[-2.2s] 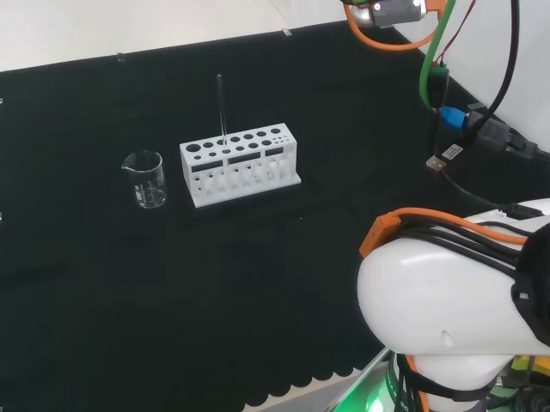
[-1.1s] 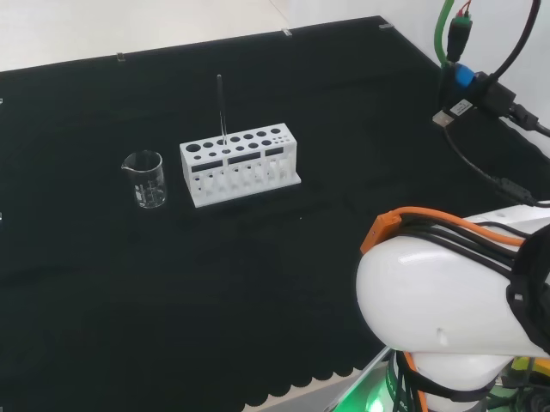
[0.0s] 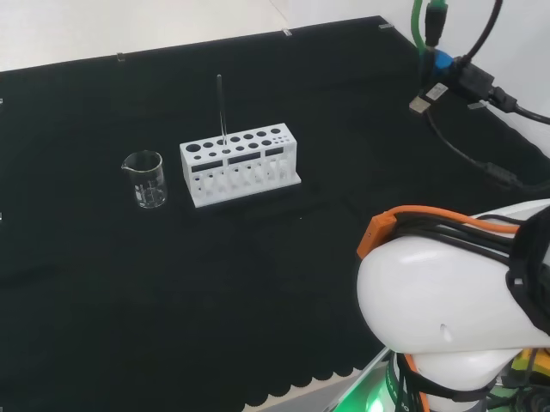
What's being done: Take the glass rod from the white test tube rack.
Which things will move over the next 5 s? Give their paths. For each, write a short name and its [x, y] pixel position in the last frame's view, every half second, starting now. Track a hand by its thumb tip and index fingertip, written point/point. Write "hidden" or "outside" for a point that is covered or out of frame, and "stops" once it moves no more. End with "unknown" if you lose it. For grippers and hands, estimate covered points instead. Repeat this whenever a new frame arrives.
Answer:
five-fingered robot hand: outside outside outside outside outside [189, 18]/[191, 0] [190, 36]/[193, 2] [190, 49]/[195, 10] [191, 58]/[195, 21] [191, 67]/[196, 33] [192, 77]/[196, 45]

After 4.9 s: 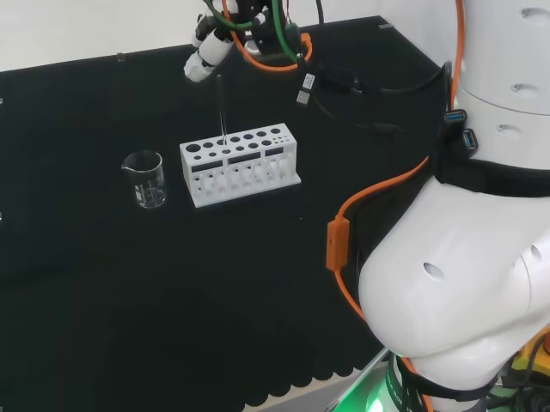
five-fingered robot hand: [192, 75]/[196, 42] [193, 87]/[197, 56] [195, 95]/[200, 66] [199, 102]/[202, 75] [204, 107]/[205, 82] [210, 108]/[209, 85] [214, 106]/[212, 85] [220, 102]/[216, 85] stops

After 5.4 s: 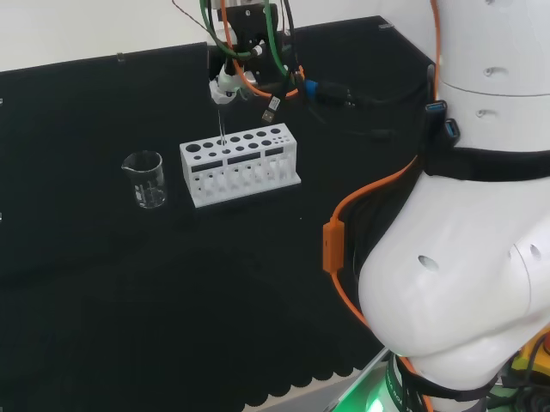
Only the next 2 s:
clear glass rod: [222, 126] [219, 113] [218, 101] [218, 91] [218, 84]
five-fingered robot hand: [220, 99]/[213, 87] [217, 86]/[209, 79] [216, 74]/[208, 69] [218, 65]/[209, 60] [219, 58]/[211, 54]

